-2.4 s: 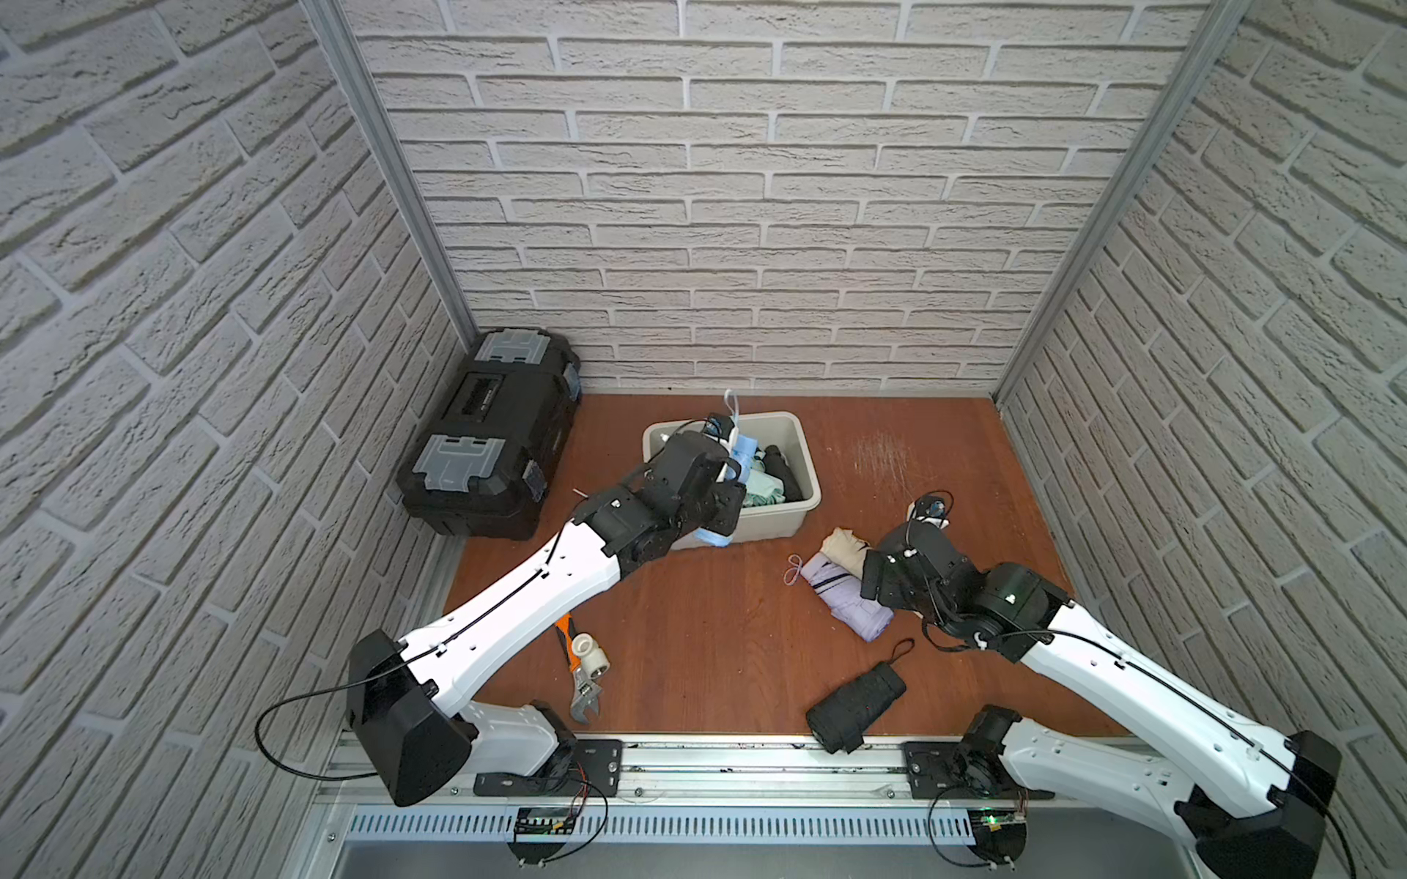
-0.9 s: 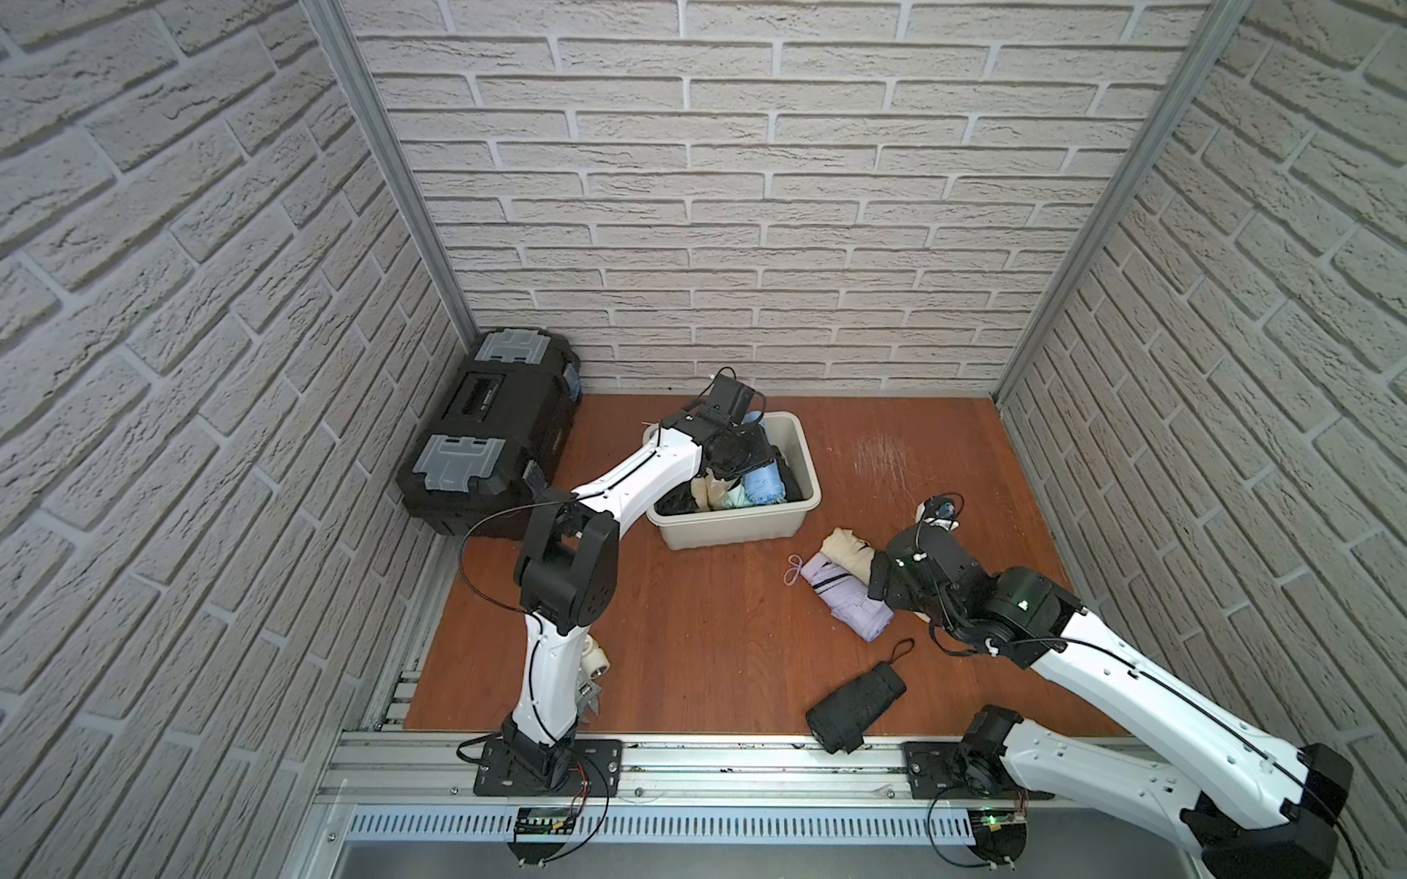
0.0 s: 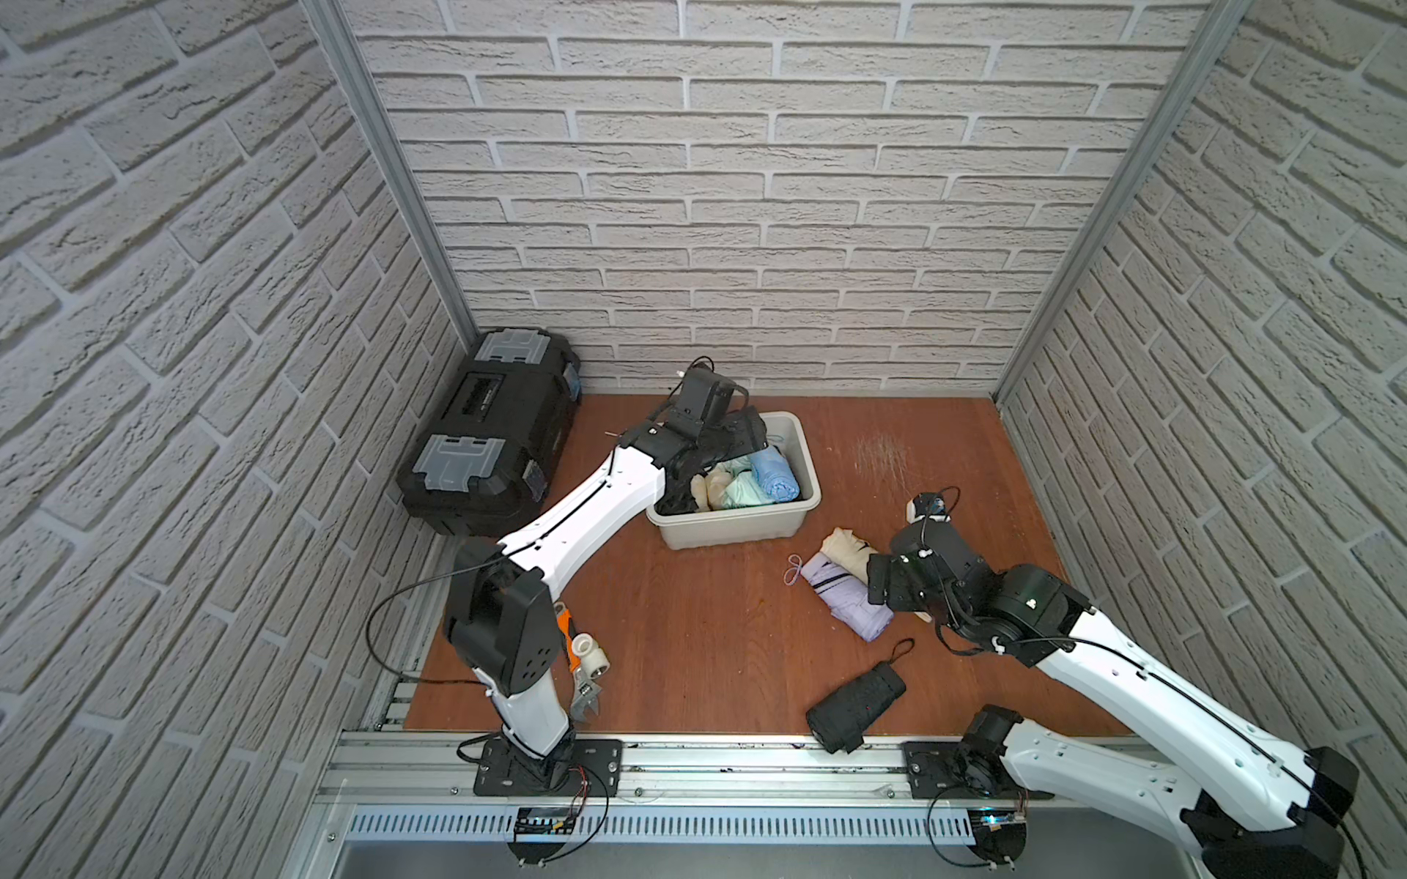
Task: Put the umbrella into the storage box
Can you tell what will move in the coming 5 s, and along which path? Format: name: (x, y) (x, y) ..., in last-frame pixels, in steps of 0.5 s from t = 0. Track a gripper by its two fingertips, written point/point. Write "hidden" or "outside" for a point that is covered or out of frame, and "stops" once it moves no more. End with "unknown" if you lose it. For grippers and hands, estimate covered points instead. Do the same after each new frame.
lilac folded umbrella: (846, 596) (846, 596) (846, 596) (841, 598) (819, 602) (813, 604) (816, 605) (828, 612) (839, 599) (841, 565) (769, 511)
robot's left gripper: (723, 443)/(766, 429) (682, 479)/(727, 468) (638, 488)/(682, 470) (623, 502)/(665, 478) (620, 502)/(663, 477) (619, 505)/(660, 479) (617, 505)/(659, 479) (609, 510)/(650, 483) stops
robot's right gripper: (869, 567)/(931, 568) (833, 604)/(885, 583) (820, 615)/(869, 591) (819, 612)/(869, 593) (796, 634)/(842, 611) (787, 619)/(835, 599) (790, 605)/(836, 593) (813, 613)/(842, 608) (832, 610)/(859, 609) (844, 570)/(868, 573) (742, 496)/(764, 500)

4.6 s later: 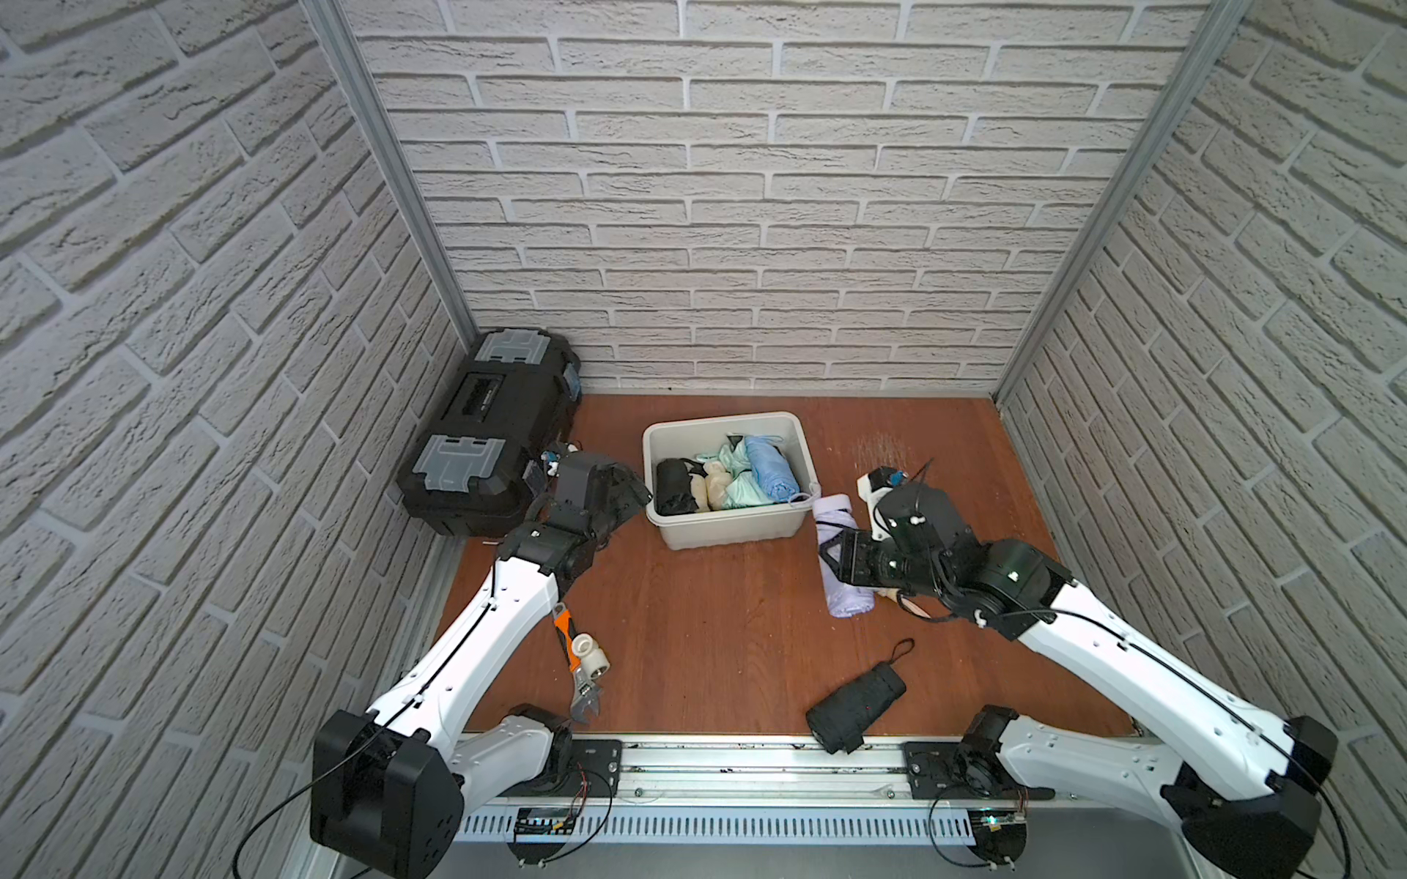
lilac folded umbrella: (842, 556) (743, 495) (690, 474) (675, 477) stops
robot's left gripper: (600, 508)/(638, 478) (605, 506)/(642, 479) (612, 503)/(642, 482) (621, 503)/(649, 485) (619, 504)/(651, 485) (621, 502)/(650, 485) (632, 496)/(667, 482) (745, 539)/(791, 568) (844, 620)/(876, 677) (852, 649)/(880, 708) (848, 664)/(870, 719)
robot's right gripper: (821, 549)/(845, 551) (723, 487)/(744, 491) (674, 465)/(693, 471) (659, 472)/(681, 482) (671, 470)/(716, 478) (779, 501)/(827, 474) (844, 549)/(887, 517) (880, 510)/(940, 505) (927, 503)/(992, 510) (941, 510)/(1009, 519) (957, 518)/(1026, 530)

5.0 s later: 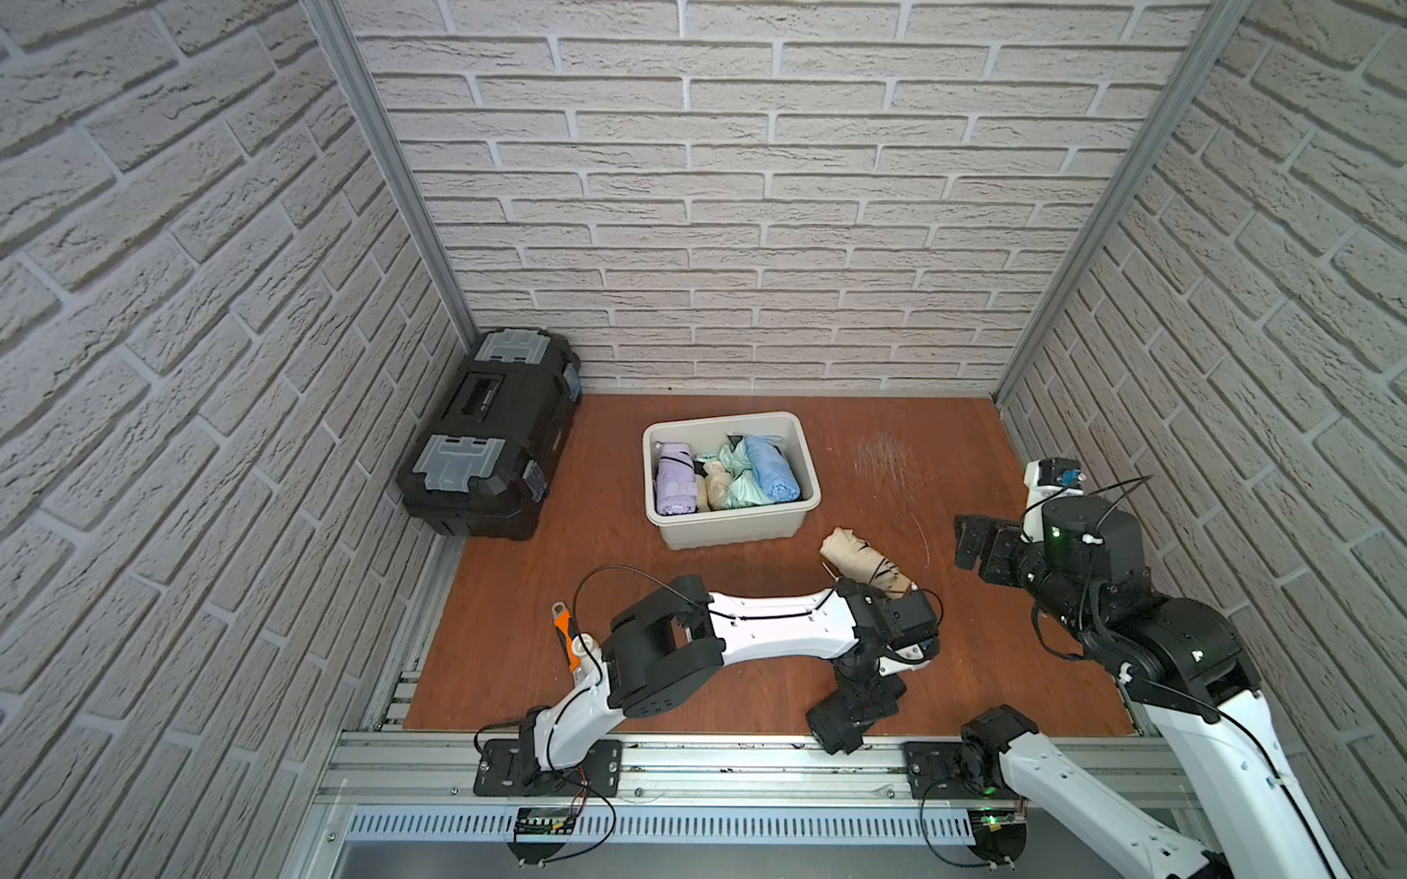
black folded umbrella: (855, 705) (841, 685) (831, 670) (829, 668) (820, 663) (796, 642) (763, 543) (712, 461) (714, 467) stops
robot's left gripper: (848, 664)/(870, 719) (823, 625)/(847, 677) (820, 632)/(859, 681) (806, 634)/(843, 674) (803, 641)/(830, 668) (786, 621)/(809, 643) (749, 519)/(777, 530) (700, 446)/(728, 445) (705, 465)/(730, 462) (702, 477)/(735, 474) (702, 460)/(741, 455)
robot's right gripper: (957, 518)/(1026, 530) (962, 523)/(1030, 537) (954, 522)/(1023, 534) (949, 522)/(1017, 533) (942, 518)/(1009, 528) (930, 520)/(994, 531) (900, 510)/(961, 520) (868, 476)/(924, 484) (854, 465)/(909, 472) (847, 470)/(903, 475) (844, 490)/(897, 497)

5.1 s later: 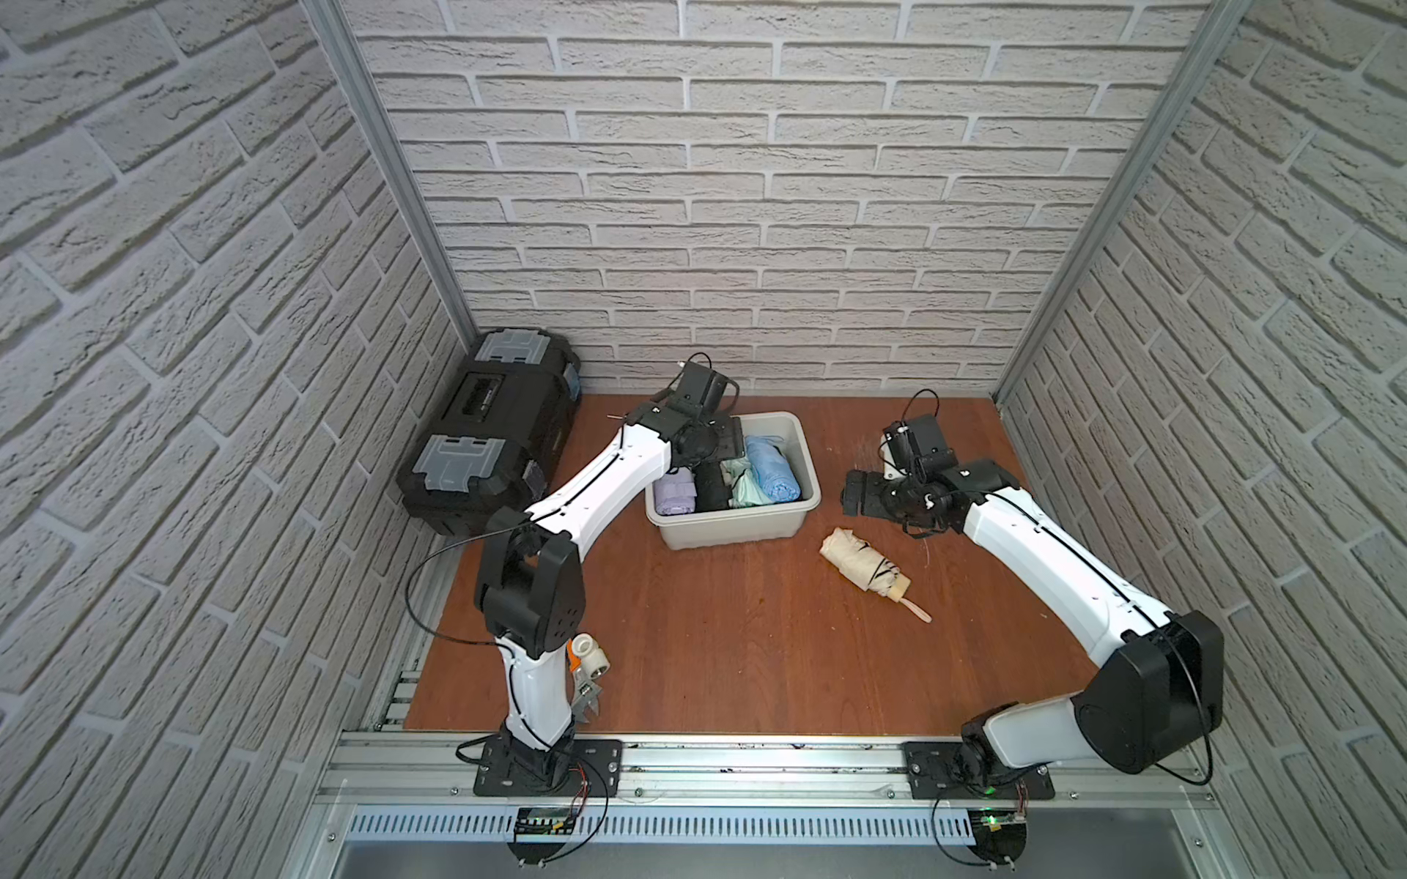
beige folded umbrella: (868, 567) (868, 567) (867, 561) (864, 555) (860, 549) (860, 549) (870, 557) (895, 577) (897, 575) (901, 553) (867, 497)
robot's left gripper: (701, 449)/(740, 443) (694, 433)/(734, 426) (672, 418)/(713, 408) (657, 413)/(699, 403) (651, 411)/(693, 401) (650, 411)/(692, 401) (646, 413)/(688, 404) (640, 414)/(682, 403) (631, 428)/(671, 414) (611, 449)/(649, 428) (610, 458)/(645, 435)
robot's right gripper: (843, 497)/(897, 507) (854, 530)/(892, 575) (854, 545)/(862, 597) (849, 524)/(848, 574) (853, 512)/(850, 563) (846, 514)/(843, 563) (860, 533)/(859, 570) (884, 563)/(896, 597) (883, 568)/(898, 595) (889, 552)/(909, 570) (866, 491)/(891, 502)

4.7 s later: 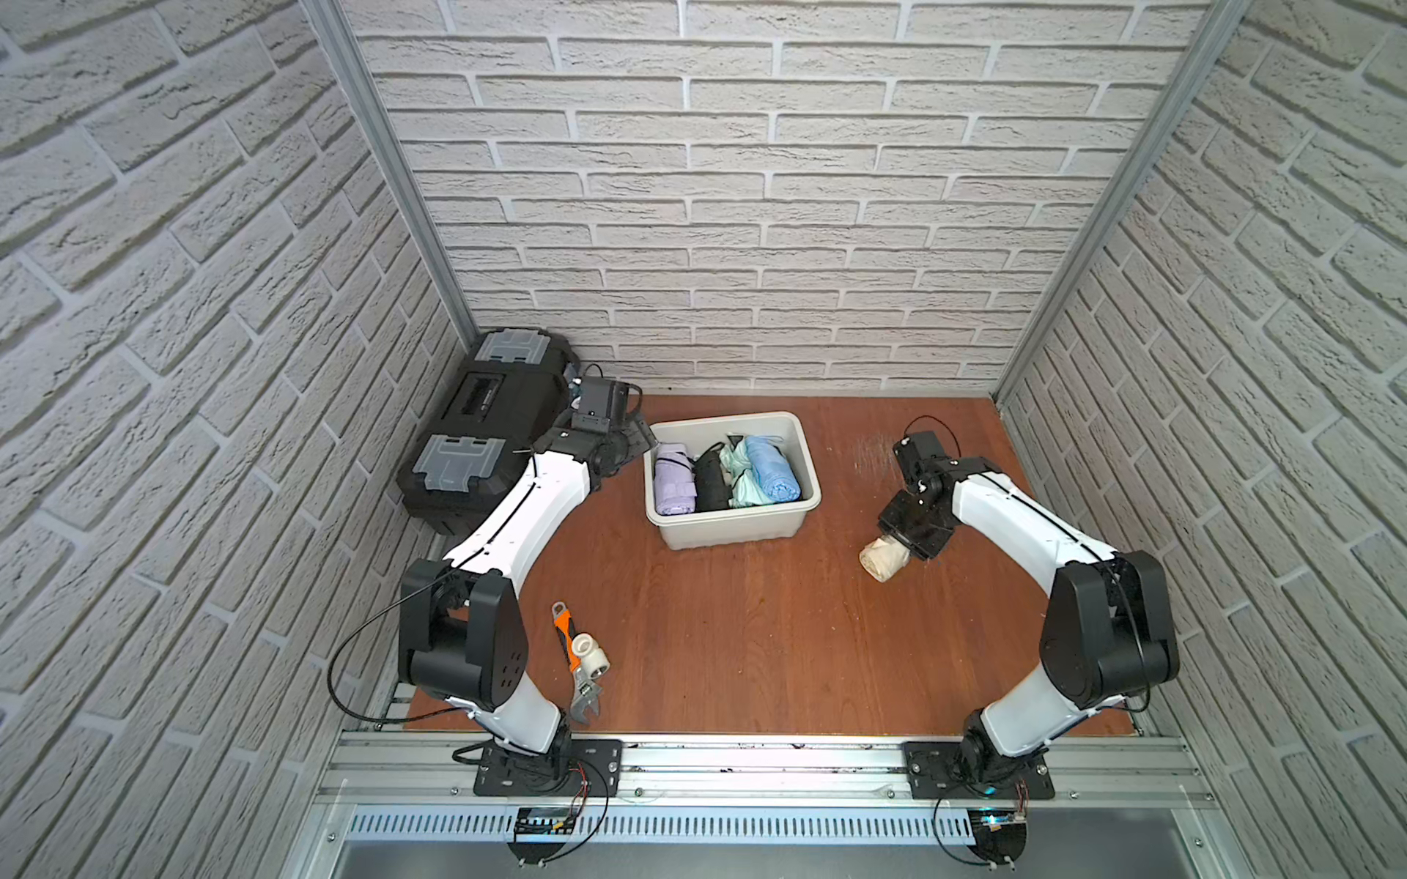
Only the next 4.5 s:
beige folded umbrella: (904, 543) (849, 475) (745, 466) (732, 463) stops
robot's left gripper: (606, 454)/(643, 432) (614, 459)/(646, 438) (626, 472)/(650, 457) (636, 469)/(652, 462) (653, 477)/(662, 474) (656, 477)/(668, 474) (627, 459)/(673, 444) (528, 492)/(580, 471) (515, 509)/(569, 498) (521, 497)/(575, 488)
robot's right gripper: (888, 534)/(910, 550) (830, 474)/(855, 481) (732, 468)/(755, 468) (716, 467)/(738, 468) (708, 470)/(755, 470) (773, 444)/(828, 444) (894, 482)/(952, 497) (931, 523)/(989, 537) (914, 508)/(968, 515) (889, 512)/(940, 510)

